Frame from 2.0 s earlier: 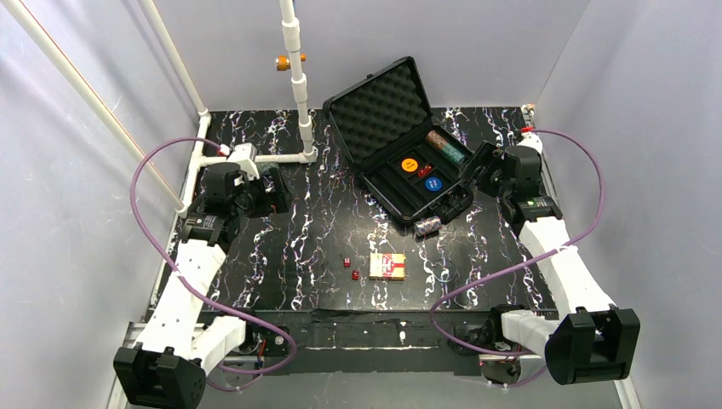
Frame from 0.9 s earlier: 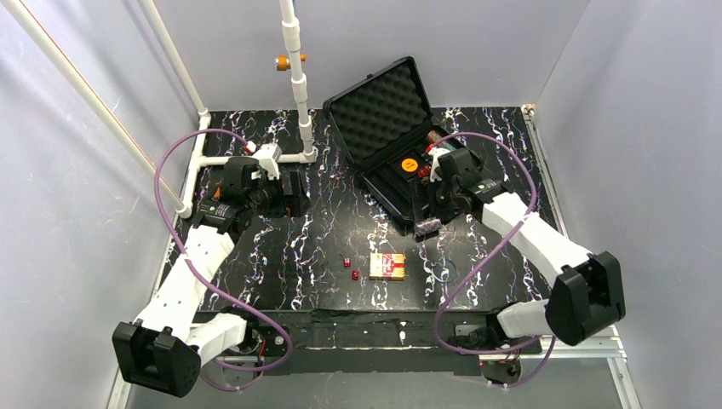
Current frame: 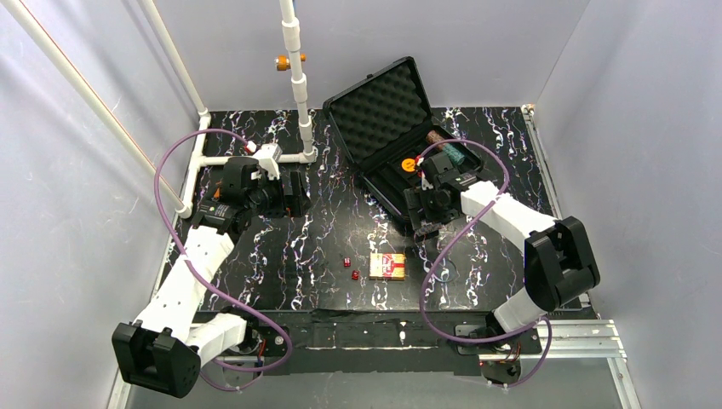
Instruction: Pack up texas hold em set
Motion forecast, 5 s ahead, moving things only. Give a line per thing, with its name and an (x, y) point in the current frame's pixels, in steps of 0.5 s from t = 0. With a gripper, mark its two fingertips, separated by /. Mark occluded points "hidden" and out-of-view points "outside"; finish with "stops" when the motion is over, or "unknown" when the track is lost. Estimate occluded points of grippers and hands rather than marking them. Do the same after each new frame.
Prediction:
purple poker chip stack: (426, 226) (426, 226) (426, 226) (426, 226) (426, 226) hidden (422, 218) (414, 223) (400, 231) (386, 235) (384, 235)
robot's left gripper: (282, 200)/(310, 203) (282, 200)/(310, 204) (283, 200)/(311, 204) (283, 200)/(311, 204) (284, 201)/(311, 204) (286, 201)/(313, 205) (299, 203)/(324, 209) (321, 210)/(341, 215) (338, 213)/(357, 210) (361, 221)/(376, 219) (372, 224)/(383, 223)
robot's right gripper: (414, 226)/(444, 219) (416, 230)/(445, 223) (415, 234)/(444, 227) (415, 229)/(442, 223) (417, 230)/(440, 224) (415, 228)/(438, 222) (409, 222)/(433, 216) (393, 229)/(413, 218) (382, 236)/(399, 219) (375, 249)/(385, 225) (374, 246)/(384, 219)

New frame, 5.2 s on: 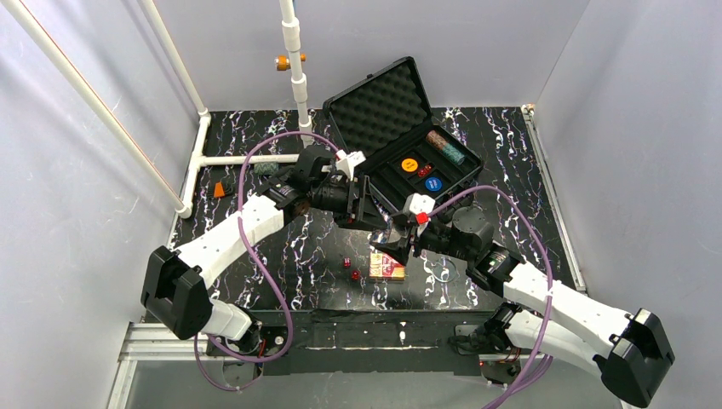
purple poker chip stack: (384, 234) (384, 233) (384, 232) (382, 230) (378, 221) (375, 204) (372, 185) (376, 182) (382, 182) (389, 175) (390, 174)
robot's left gripper: (375, 227)/(385, 227) (379, 230)/(388, 230) (383, 231)/(389, 230) (382, 231)/(389, 230) (376, 215)/(385, 214) (374, 203)/(385, 200) (368, 177)/(379, 174) (372, 179)/(383, 175) (380, 183)/(389, 176) (390, 175)/(398, 168) (391, 173)/(398, 166)
robot's right gripper: (375, 244)/(386, 218) (375, 239)/(387, 213) (377, 239)/(389, 214) (379, 235)/(397, 203) (405, 214)/(434, 198) (437, 204)/(471, 205) (462, 198)/(496, 212) (474, 204)/(508, 221) stops

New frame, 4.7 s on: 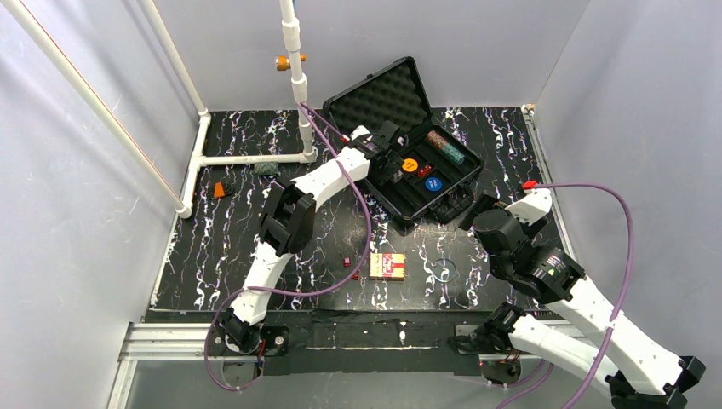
robot's left gripper: (390, 175)/(398, 168) (391, 173)/(398, 166) (389, 172)/(404, 157) (387, 171)/(405, 155) (359, 163)/(388, 151) (292, 169)/(325, 161) (249, 181)/(285, 175) (239, 198)/(276, 194) (232, 197)/(269, 193) stops
robot's right gripper: (470, 207)/(504, 224) (470, 207)/(504, 224) (468, 208)/(502, 224) (466, 207)/(500, 223) (462, 207)/(498, 221) (451, 204)/(486, 216) (425, 201)/(459, 206) (402, 204)/(435, 205) (380, 204)/(412, 199) (376, 223)/(408, 215) (366, 239)/(396, 228)

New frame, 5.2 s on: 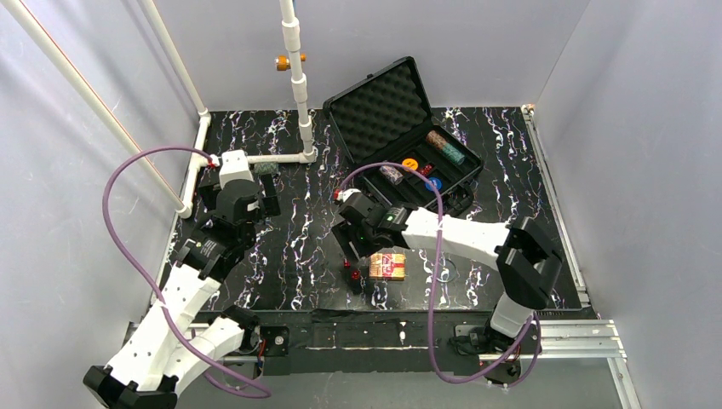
robot's left gripper: (227, 198)/(265, 193) (209, 201)/(248, 191) (209, 201)/(248, 191) (209, 201)/(248, 191) (209, 201)/(248, 191) (210, 201)/(248, 191) (211, 201)/(249, 191) (213, 200)/(252, 192) (215, 200)/(254, 192) stops
robot's right gripper: (348, 257)/(370, 245) (336, 259)/(355, 253) (340, 258)/(354, 255) (343, 259)/(352, 257) (342, 261)/(348, 259) (339, 261)/(346, 259) (325, 255)/(331, 252) (332, 234)/(339, 231) (367, 198)/(374, 196) (405, 163)/(412, 163) (415, 158)/(421, 160)

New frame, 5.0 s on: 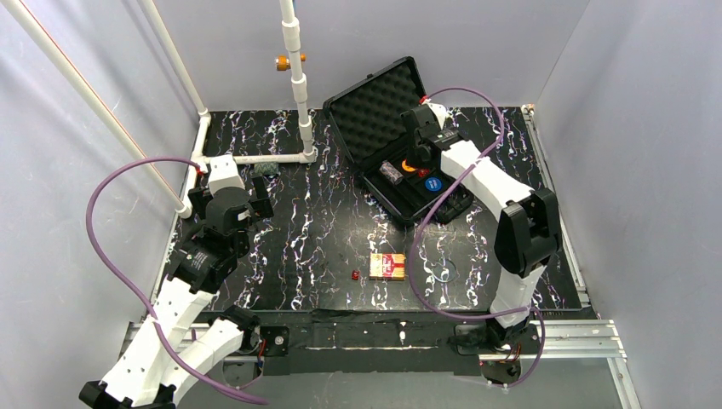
robot's right gripper: (414, 161)/(421, 162) (416, 162)/(422, 165) (415, 168)/(420, 172) (414, 172)/(419, 176) (414, 171)/(418, 175) (408, 167)/(419, 176) (406, 165)/(419, 176) (407, 165)/(420, 176) (410, 168)/(424, 179) (410, 164)/(423, 174) (418, 171)/(428, 177)

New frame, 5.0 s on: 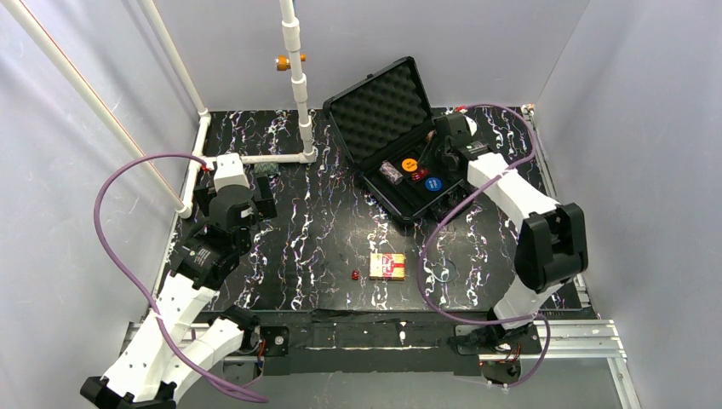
robot's left gripper: (223, 198)/(262, 193) (225, 198)/(264, 194) (237, 200)/(273, 198) (246, 183)/(279, 186) (244, 177)/(276, 179) (254, 181)/(283, 179) (252, 177)/(280, 171) (253, 170)/(280, 165) (260, 174)/(279, 171) (261, 174)/(279, 172) (260, 186)/(278, 183)
robot's right gripper: (420, 163)/(432, 170) (404, 168)/(424, 173) (391, 196)/(415, 196) (395, 207)/(422, 207) (396, 213)/(425, 211) (394, 218)/(423, 214) (395, 224)/(423, 220) (395, 226)/(422, 221) (393, 229)/(420, 224) stops

